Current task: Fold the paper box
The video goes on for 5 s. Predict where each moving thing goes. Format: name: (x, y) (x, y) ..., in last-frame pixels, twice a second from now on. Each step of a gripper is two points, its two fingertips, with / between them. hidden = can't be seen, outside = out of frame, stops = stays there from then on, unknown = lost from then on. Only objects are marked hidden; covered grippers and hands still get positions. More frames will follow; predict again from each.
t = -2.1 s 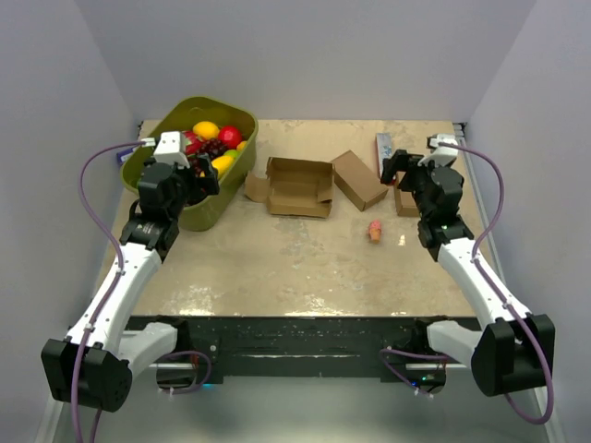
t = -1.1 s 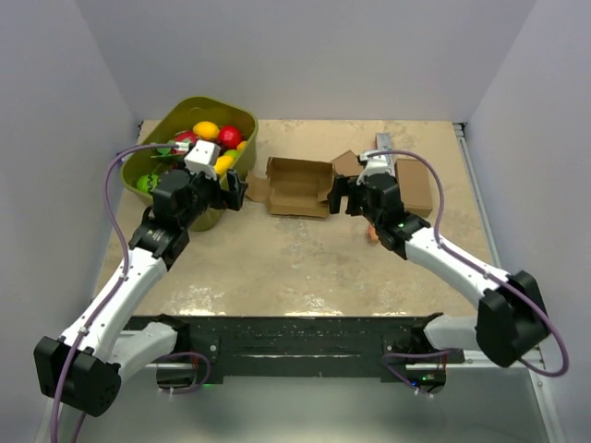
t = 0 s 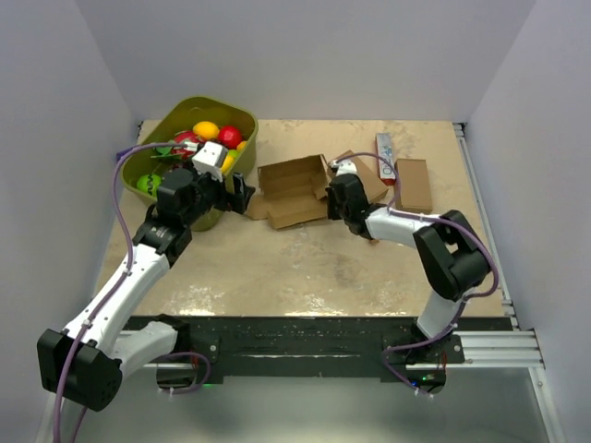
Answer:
open brown cardboard box: (292, 192) (299, 216) (307, 233) (311, 245) (317, 259) (314, 265) (307, 269) (303, 274) (301, 275) (299, 271) (296, 262)
robot's left gripper: (225, 177)/(254, 188) (243, 150)/(269, 174) (312, 205)/(324, 240) (309, 192)/(326, 224) (317, 207)/(322, 216) (318, 221)/(319, 222) (300, 228)/(301, 229) (294, 228)/(301, 238) (287, 255)/(300, 265) (279, 284)/(288, 291) (262, 246)/(286, 256)
robot's right gripper: (330, 205)/(330, 205) (336, 188)/(336, 188) (340, 196)/(340, 195) (336, 202)/(337, 201) (335, 208)/(336, 208) (328, 212)/(353, 200) (332, 237)/(354, 223) (326, 240)/(329, 238) (320, 238)/(320, 238) (303, 221)/(303, 221) (303, 217)/(303, 217)

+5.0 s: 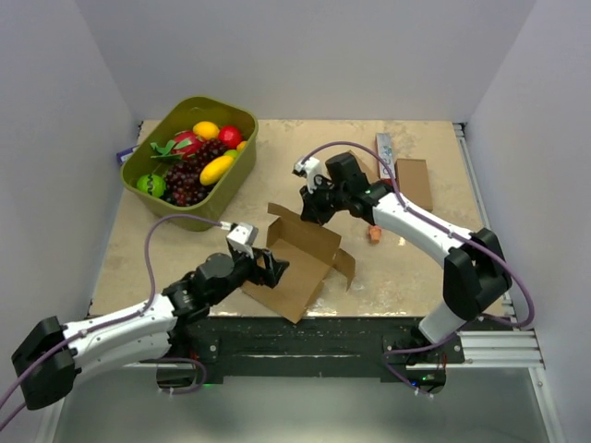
open brown cardboard box: (296, 262) (295, 267) (296, 274) (302, 277) (297, 260) (293, 254) (292, 253) (292, 255) (296, 263) (303, 255) (310, 246)
robot's left gripper: (264, 250)/(287, 261) (246, 237)/(274, 249) (269, 238)/(271, 239) (268, 247)/(280, 259) (261, 234)/(283, 243) (259, 234)/(290, 238) (261, 223)/(291, 224) (253, 221)/(275, 224) (266, 224)/(271, 226) (266, 231)/(266, 231) (260, 230)/(260, 230)
robot's right gripper: (302, 217)/(303, 217) (304, 220)/(304, 220) (305, 224)/(305, 224) (308, 226)/(308, 225) (308, 214)/(308, 214) (309, 214)/(309, 214) (310, 215)/(310, 215) (312, 214)/(312, 214) (310, 220)/(310, 220) (308, 218)/(320, 208) (307, 207)/(323, 210)

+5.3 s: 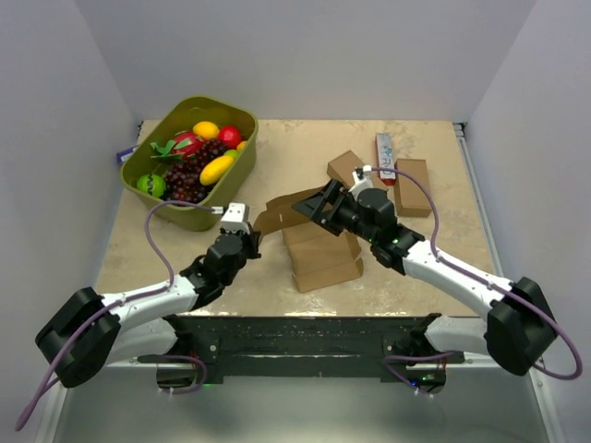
open brown cardboard box: (315, 239) (318, 244) (320, 244) (322, 244) (324, 245) (328, 245) stops
robot's left gripper: (258, 230)/(258, 230) (258, 238)/(258, 238) (259, 239)/(259, 239) (260, 243)/(260, 243) (260, 246)/(264, 249) (260, 224)/(279, 235) (268, 226)/(285, 237) (273, 227)/(289, 238) (278, 227)/(297, 238) (260, 226)/(285, 241) (245, 244)/(272, 252)
robot's right gripper: (294, 205)/(310, 216) (309, 193)/(320, 210) (315, 196)/(324, 208) (322, 213)/(326, 218) (322, 211)/(323, 212) stops

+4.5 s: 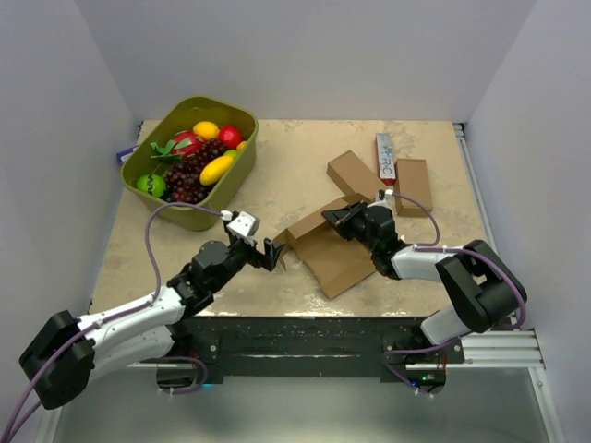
robot's left gripper: (258, 227)/(283, 241) (245, 244)/(272, 253) (264, 246)/(284, 258) (277, 246)/(291, 256) (285, 245)/(298, 254) (288, 244)/(300, 250) (285, 241)/(296, 246) (290, 239)/(301, 242) (290, 236)/(298, 238) (290, 232)/(297, 235) (281, 231)/(287, 234)
robot's right gripper: (323, 213)/(323, 213) (323, 213)/(324, 213) (324, 213)/(324, 213) (324, 213)/(324, 213) (324, 213)/(324, 213) (324, 213)/(324, 213) (324, 212)/(325, 212) (327, 213)/(327, 213) (327, 216)/(327, 217) (319, 218)/(327, 229) (325, 214)/(346, 219)

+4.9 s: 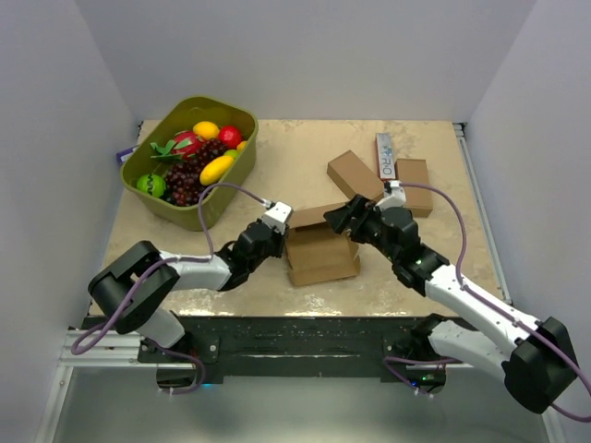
open brown cardboard box: (320, 245) (316, 255) (315, 254) (314, 252) (315, 252) (315, 251) (315, 251) (315, 251) (313, 252) (310, 253) (303, 253)
robot's right gripper: (325, 214)/(346, 221) (336, 225)/(361, 218) (334, 242)/(357, 235) (342, 233)/(354, 232) (344, 228)/(347, 227) (343, 228)/(343, 228) (341, 229)/(342, 229) (342, 229)/(342, 229) (342, 229)/(342, 229) (339, 230)/(339, 230) (335, 232)/(335, 232)

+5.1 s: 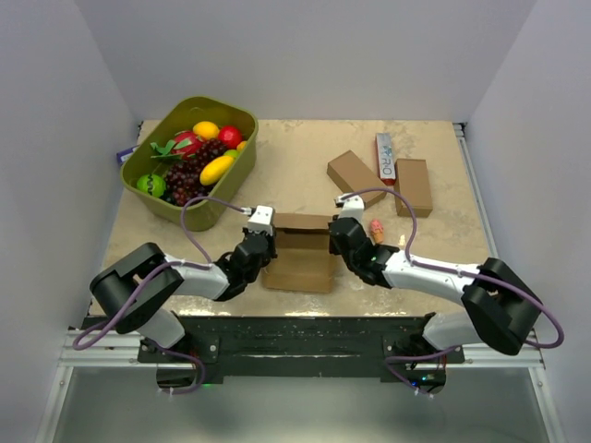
open brown cardboard box: (300, 253) (300, 257) (300, 268) (298, 274) (297, 274) (296, 274) stops
robot's left gripper: (269, 229)/(273, 230) (273, 232)/(276, 233) (277, 237)/(280, 238) (277, 241)/(280, 242) (268, 241)/(278, 247) (272, 237)/(283, 245) (276, 239)/(277, 240) (277, 238)/(278, 239) (275, 239)/(279, 240) (266, 240)/(284, 248) (258, 239)/(278, 250)
robot's right gripper: (334, 233)/(334, 233) (323, 236)/(346, 232) (303, 254)/(325, 237) (314, 245)/(322, 238) (318, 239)/(320, 237) (318, 240)/(320, 238) (316, 241)/(318, 239) (315, 242)/(317, 240) (309, 251)/(320, 241) (306, 257)/(329, 239) (304, 250)/(332, 236)

